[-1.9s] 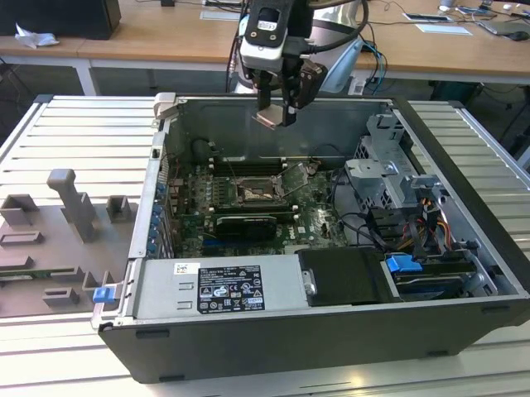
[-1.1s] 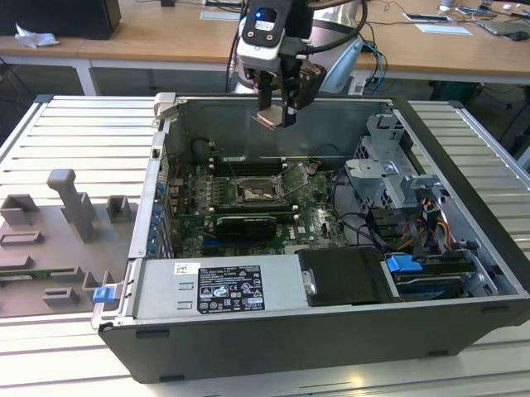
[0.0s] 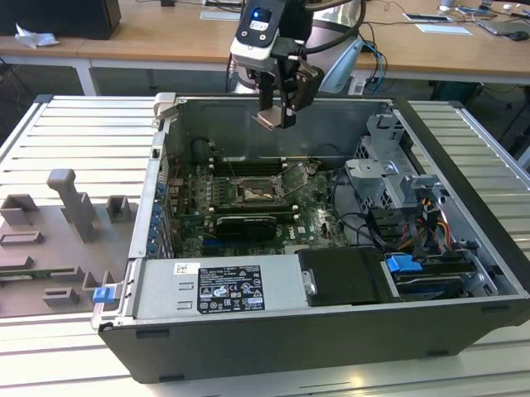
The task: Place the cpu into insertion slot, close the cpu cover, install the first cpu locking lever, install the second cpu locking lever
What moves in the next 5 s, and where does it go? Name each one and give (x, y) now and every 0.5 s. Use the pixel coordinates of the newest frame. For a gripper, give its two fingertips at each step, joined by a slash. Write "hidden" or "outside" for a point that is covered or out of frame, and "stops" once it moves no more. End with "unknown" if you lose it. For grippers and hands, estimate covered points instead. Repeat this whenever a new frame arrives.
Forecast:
silver CPU chip: (272, 117) (272, 117) (272, 118) (272, 118) (272, 119) (272, 121) (272, 123) (271, 126) (270, 129) (269, 133) (267, 137)
gripper: (286, 127)/(267, 113) (286, 128)/(268, 113) (286, 128)/(268, 113) (285, 129)/(269, 113) (285, 130)/(270, 114) (284, 132)/(272, 115) (283, 134)/(274, 117) (280, 138)/(272, 121) (279, 140)/(272, 123) (277, 145)/(270, 127) (276, 149)/(269, 131)

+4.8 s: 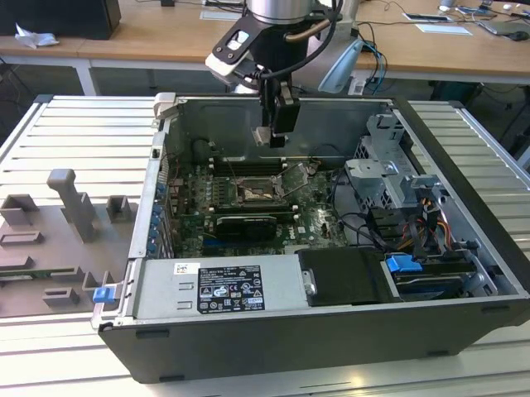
silver CPU chip: (267, 136) (267, 138) (266, 142) (266, 147) (265, 154) (264, 161) (263, 165) (261, 169) (259, 172) (258, 176) (257, 181)
gripper: (276, 148)/(269, 130) (275, 151)/(268, 133) (274, 154)/(269, 137) (274, 160)/(269, 143) (272, 167)/(268, 149) (271, 175)/(267, 157) (270, 178)/(266, 160) (268, 181)/(264, 164) (265, 185)/(261, 168) (263, 189)/(259, 172) (262, 193)/(259, 176)

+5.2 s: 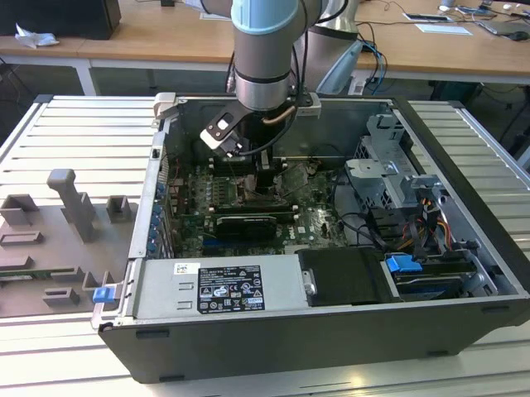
gripper: (262, 195)/(259, 178) (261, 197)/(259, 180) (261, 198)/(259, 181) (260, 200)/(259, 183) (261, 200)/(259, 183) (261, 201)/(259, 182) (261, 201)/(259, 181) (261, 198)/(259, 180) (261, 194)/(260, 185) stops

